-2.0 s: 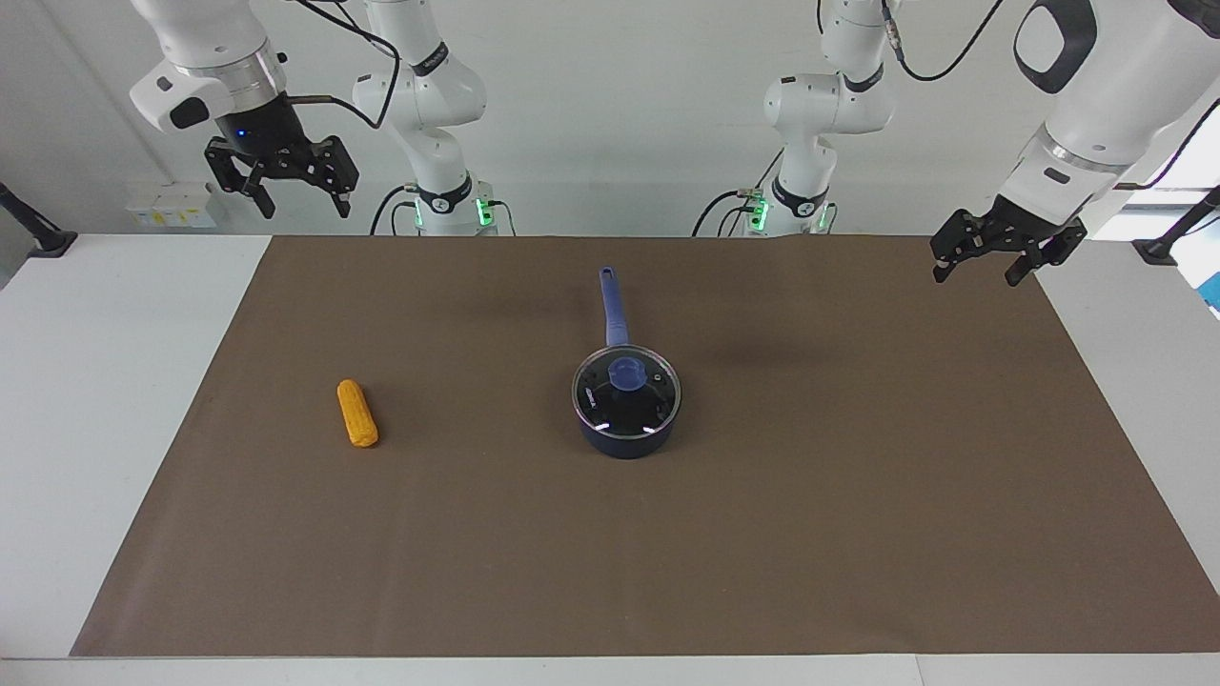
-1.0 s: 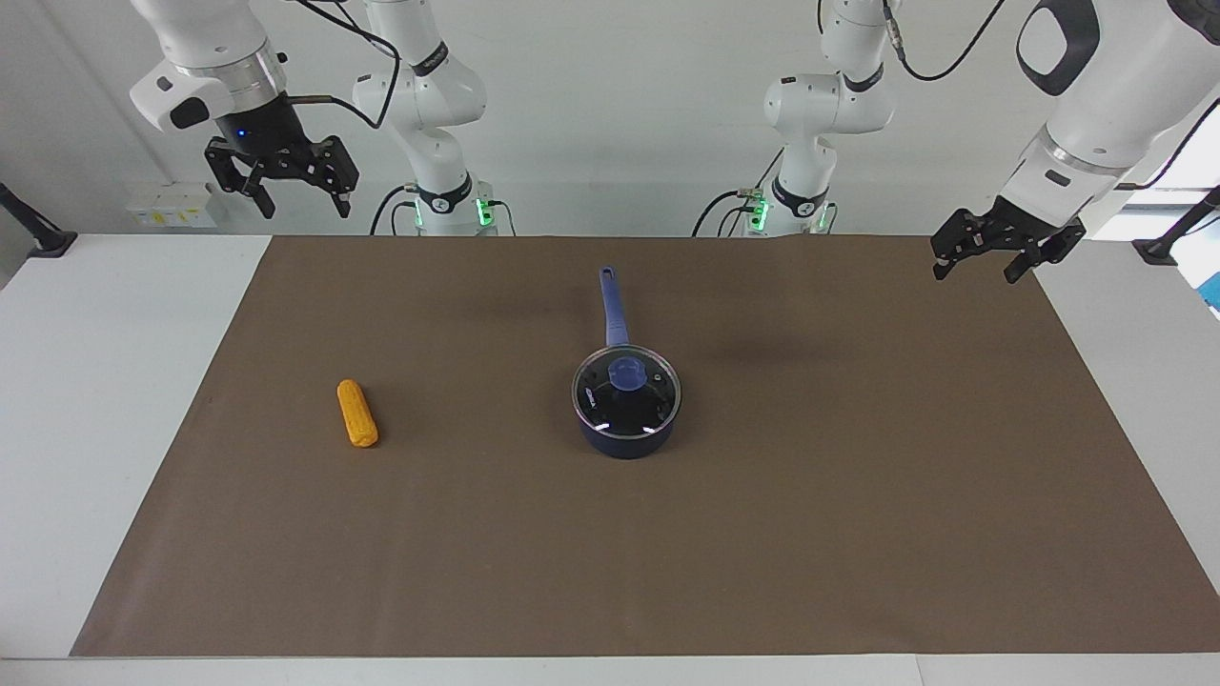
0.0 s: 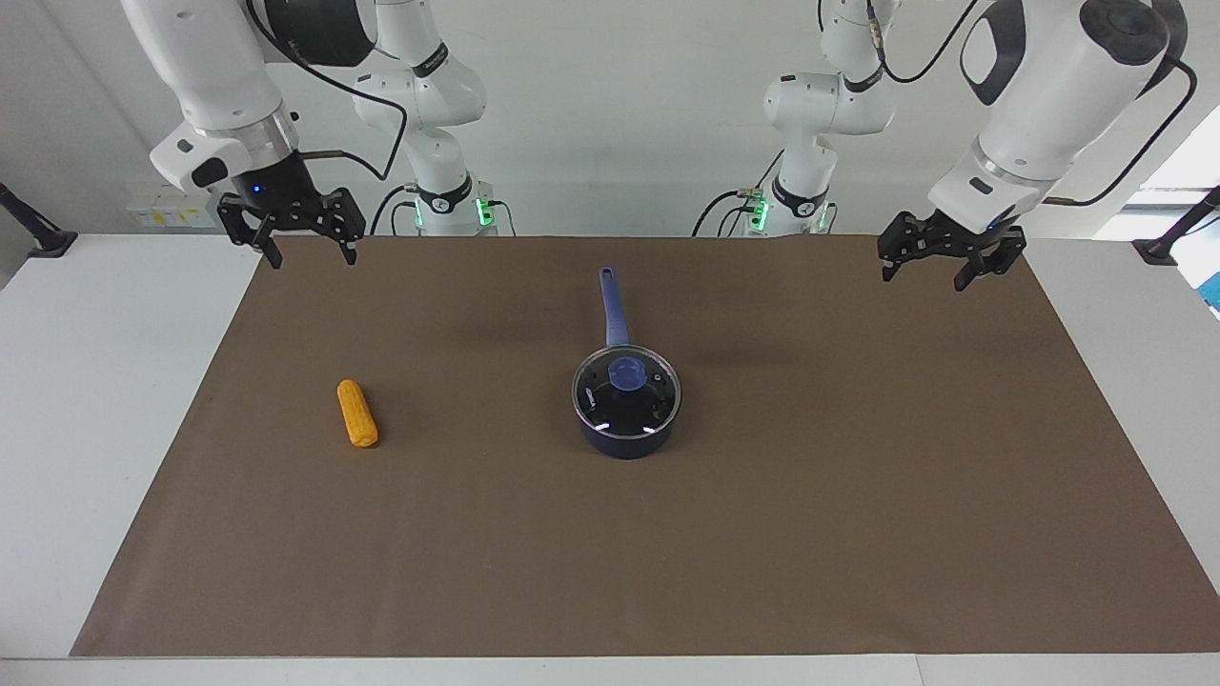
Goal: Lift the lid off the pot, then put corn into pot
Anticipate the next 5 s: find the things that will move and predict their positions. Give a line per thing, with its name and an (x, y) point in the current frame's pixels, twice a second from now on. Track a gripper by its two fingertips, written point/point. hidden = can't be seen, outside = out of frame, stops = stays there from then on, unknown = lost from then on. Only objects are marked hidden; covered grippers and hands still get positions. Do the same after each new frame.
glass lid with blue knob: (625, 391) (625, 391) (625, 391) (625, 391) (625, 391) (625, 391) (647, 390) (698, 400) (799, 415) (877, 417) (917, 416)
yellow corn cob: (356, 414) (356, 414) (356, 414) (356, 414) (356, 414) (356, 414) (354, 416) (353, 419) (352, 403) (375, 371) (445, 360)
robot's left gripper: (874, 281)/(941, 290) (766, 320)/(829, 325) (671, 361)/(728, 358) (601, 379)/(656, 374) (605, 387)/(659, 380) (611, 387)/(646, 382) (619, 379)/(654, 374) (688, 394)/(725, 388) (800, 413)/(839, 409) (886, 414)/(924, 414) (918, 413)/(954, 416)
robot's right gripper: (283, 281)/(352, 277) (306, 373)/(371, 365) (322, 415)/(384, 406) (308, 423)/(365, 408) (321, 424)/(376, 408) (324, 426)/(377, 407) (345, 425)/(366, 417) (345, 426)/(365, 418) (332, 407)/(353, 399) (385, 368)/(408, 363) (489, 351)/(512, 349)

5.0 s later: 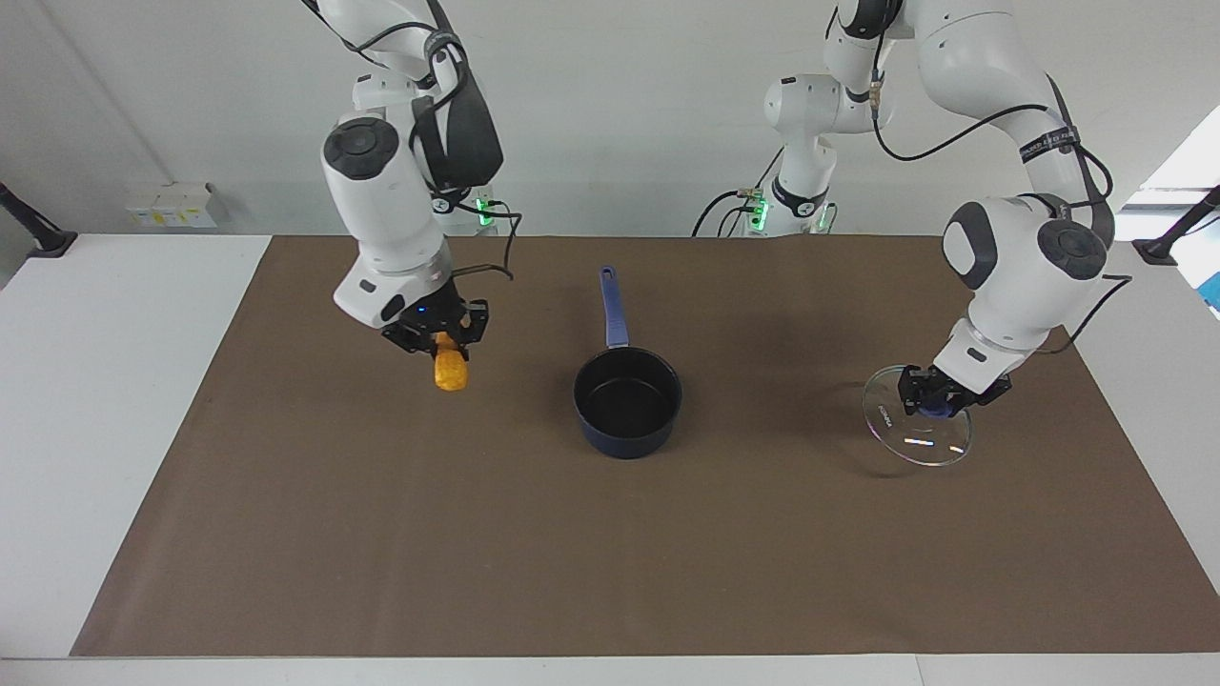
yellow corn cob: (448, 360) (580, 362) (620, 383) (630, 394) (627, 404) stops
robot's left gripper: (918, 413)/(954, 416) (924, 407)/(976, 417) (891, 410)/(949, 415) (903, 353)/(965, 358) (934, 279)/(1001, 283) (942, 258)/(1010, 261) stops
robot's right gripper: (491, 351)/(514, 349) (569, 362)/(591, 361) (610, 381)/(631, 379) (620, 401)/(640, 399) (617, 407)/(638, 405) (604, 406)/(646, 402) (581, 407)/(637, 404) (481, 376)/(545, 374) (396, 322)/(465, 321) (352, 252)/(423, 253) (281, 195)/(350, 202)

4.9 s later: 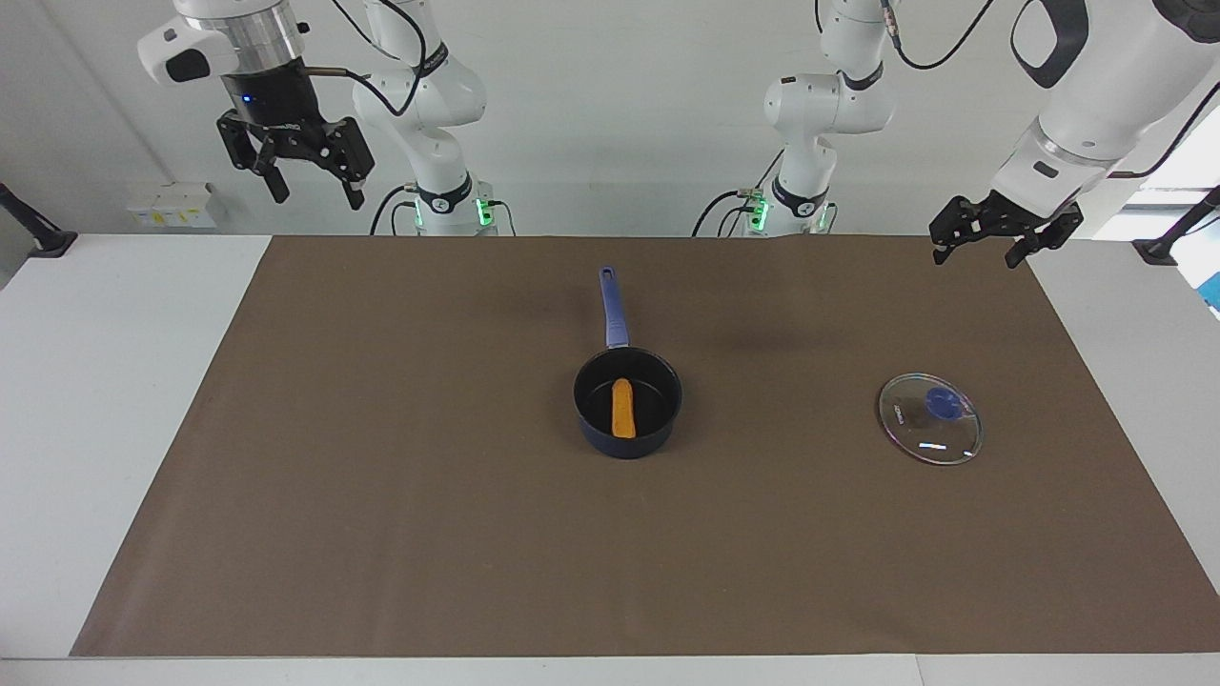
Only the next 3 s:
robot's right gripper: (289, 200)/(359, 206) (233, 174)/(302, 181) (253, 208)/(321, 212) stops

